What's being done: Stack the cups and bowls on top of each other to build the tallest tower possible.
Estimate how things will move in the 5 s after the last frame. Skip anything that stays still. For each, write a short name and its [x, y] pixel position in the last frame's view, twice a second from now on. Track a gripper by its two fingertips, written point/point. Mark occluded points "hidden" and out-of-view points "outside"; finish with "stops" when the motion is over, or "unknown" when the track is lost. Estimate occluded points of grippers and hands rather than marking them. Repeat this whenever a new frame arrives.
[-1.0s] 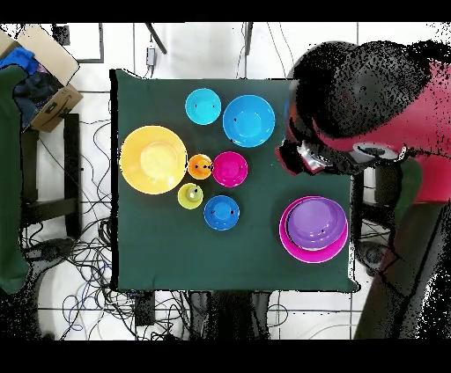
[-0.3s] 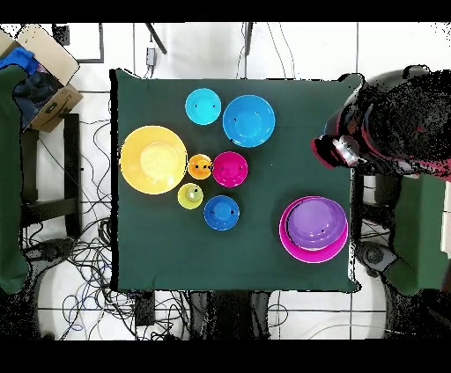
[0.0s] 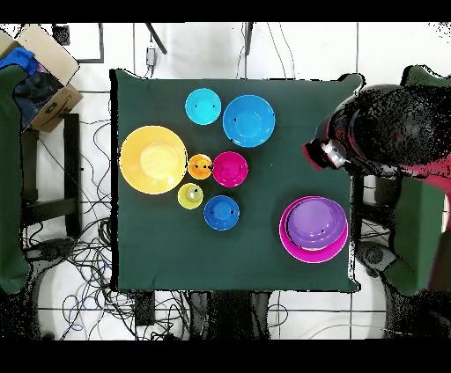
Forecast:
gripper: [322, 151]/[338, 138] [309, 155]/[323, 143] [300, 160]/[311, 149] [288, 159]/[298, 148] [271, 160]/[280, 149] [262, 158]/[271, 147] [250, 159]/[257, 146] [250, 154]/[256, 141] [259, 147]/[265, 133] [265, 135]/[271, 122] [269, 126]/[278, 114]

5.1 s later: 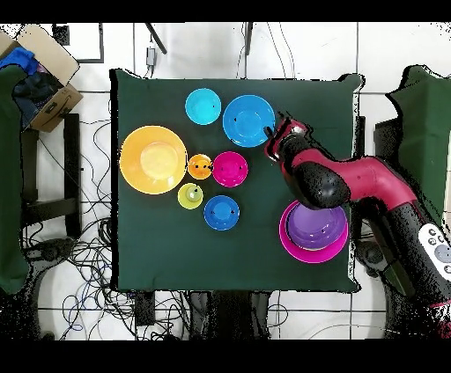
gripper: [269, 126]/[278, 114] [268, 126]/[277, 115] [265, 124]/[276, 112] [261, 122]/[270, 110] [239, 145]/[244, 131] [229, 164]/[232, 150] [241, 169]/[245, 155] [262, 167]/[267, 154] [279, 175]/[284, 163] [297, 188]/[304, 177] [303, 194]/[313, 184]

